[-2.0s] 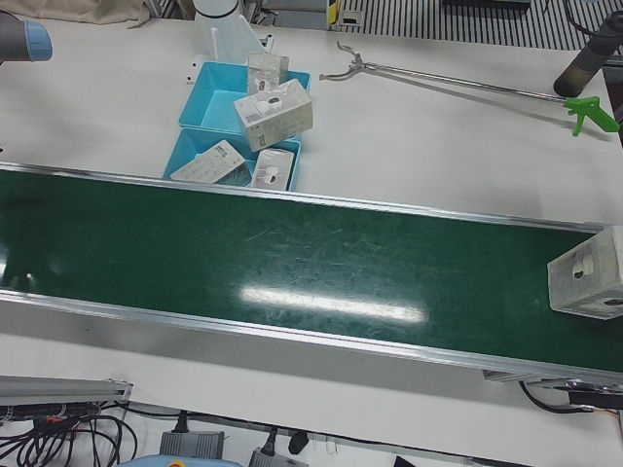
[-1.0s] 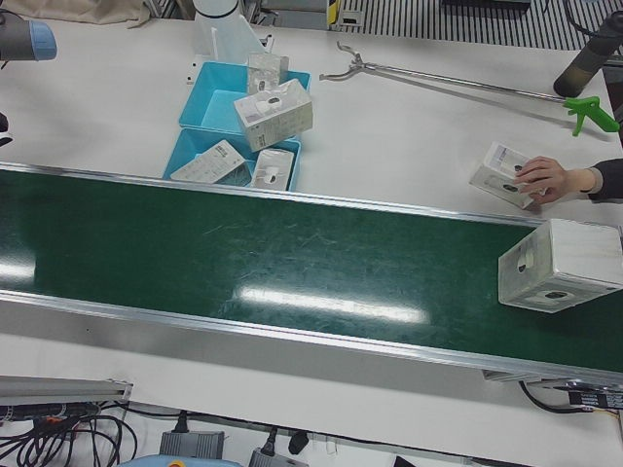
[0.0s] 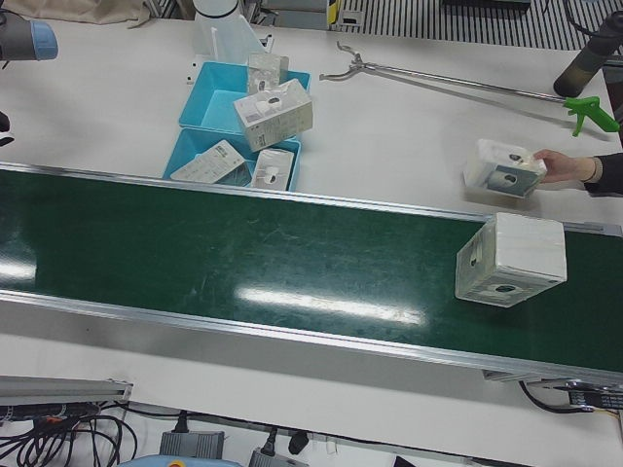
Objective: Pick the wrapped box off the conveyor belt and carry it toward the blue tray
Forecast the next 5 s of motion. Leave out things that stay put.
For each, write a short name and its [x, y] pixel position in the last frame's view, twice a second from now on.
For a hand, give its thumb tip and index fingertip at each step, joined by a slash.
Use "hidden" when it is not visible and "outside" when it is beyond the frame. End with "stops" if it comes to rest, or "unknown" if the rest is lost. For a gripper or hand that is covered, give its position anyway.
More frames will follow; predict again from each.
large wrapped white box: [511, 260] [486, 257] [462, 254] [442, 252] [415, 249] [389, 247] [366, 243] [342, 240] [317, 238] [293, 235] [268, 232]
wrapped white box with camera picture: [505, 169] [509, 183] [515, 198] [525, 213] [520, 208] [519, 199] [528, 175] [537, 150] [538, 147] [538, 145] [544, 146]
left robot hand: [14, 139]/[0, 190] [18, 142]/[0, 193] [22, 145]/[0, 196] [22, 146]/[0, 197] [15, 148]/[0, 197] [11, 147]/[0, 195] [19, 139]/[0, 190] [27, 131]/[0, 185] [27, 135]/[0, 188] [27, 138]/[0, 191] [26, 140]/[0, 193]
human hand on the right: [533, 157]/[518, 170] [526, 154]/[516, 167] [521, 152]/[514, 164] [527, 160]/[516, 166] [542, 192]/[517, 173] [555, 210]/[519, 177] [560, 178]/[530, 169] [566, 145]/[541, 161] [568, 146]/[535, 164] [571, 147]/[529, 167] [573, 146]/[527, 163]

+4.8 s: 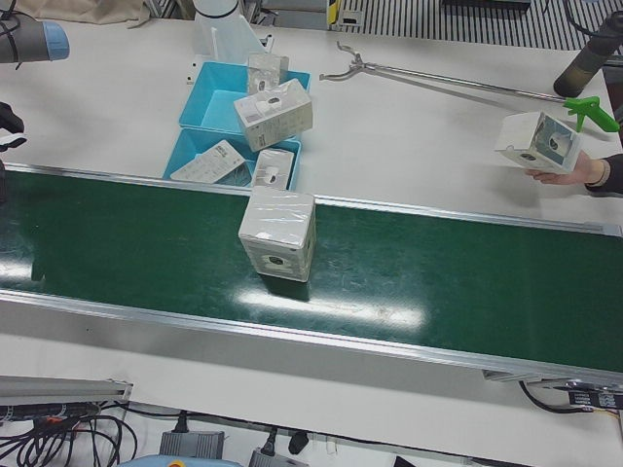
large wrapped white box: [278, 233] [253, 230] [228, 227] [206, 225] [185, 223] [170, 221] [151, 219] [128, 216] [99, 213] [81, 211] [60, 208]
wrapped white box with camera picture: [538, 143] [553, 151] [564, 158] [558, 162] [553, 166] [554, 168] [550, 174] [544, 181] [553, 174] [543, 178] [546, 172]
left robot hand: [26, 140]/[0, 193] [25, 140]/[0, 193] [24, 140]/[0, 193] [26, 141]/[1, 195] [28, 144]/[2, 197] [27, 146]/[0, 198] [28, 150]/[1, 204] [32, 156]/[3, 212] [20, 153]/[0, 209] stops
human hand on the right: [572, 148]/[526, 169] [573, 144]/[528, 155] [574, 142]/[532, 145] [575, 150]/[542, 155] [575, 156]/[550, 163] [576, 152]/[551, 163] [572, 160]/[547, 155] [566, 177]/[538, 141] [575, 177]/[565, 144] [565, 144]/[543, 153] [568, 142]/[548, 159]

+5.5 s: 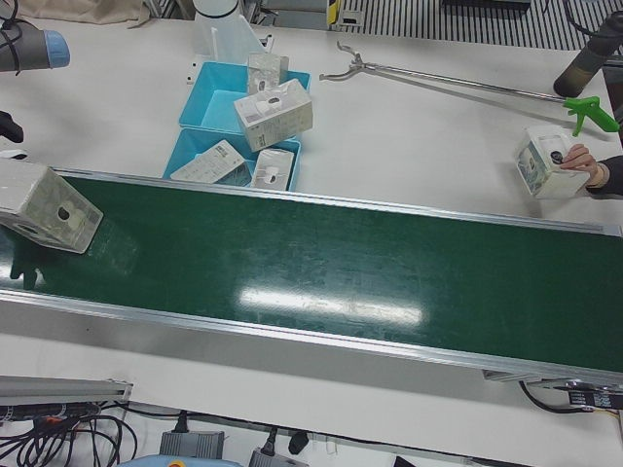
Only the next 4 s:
large wrapped white box: [40, 206] [25, 204] [31, 190] [42, 173] [54, 156] [158, 119] [222, 147] [251, 164] [259, 163]
wrapped white box with camera picture: [551, 162] [553, 165] [552, 169] [552, 174] [551, 179] [547, 184] stops
left robot hand: [26, 156]/[0, 214] [29, 160]/[0, 217] [37, 149]/[13, 205] [47, 136]/[30, 189] [56, 122]/[47, 173] [146, 101]/[157, 136] [182, 82]/[198, 145] [177, 76]/[187, 153] [162, 79]/[166, 152]
human hand on the right: [574, 147]/[560, 164] [576, 147]/[563, 167] [578, 158]/[560, 163] [579, 173]/[555, 159] [581, 187]/[550, 154] [567, 162]/[548, 158] [566, 159]/[547, 161] [564, 158]/[546, 160] [562, 156]/[544, 159]

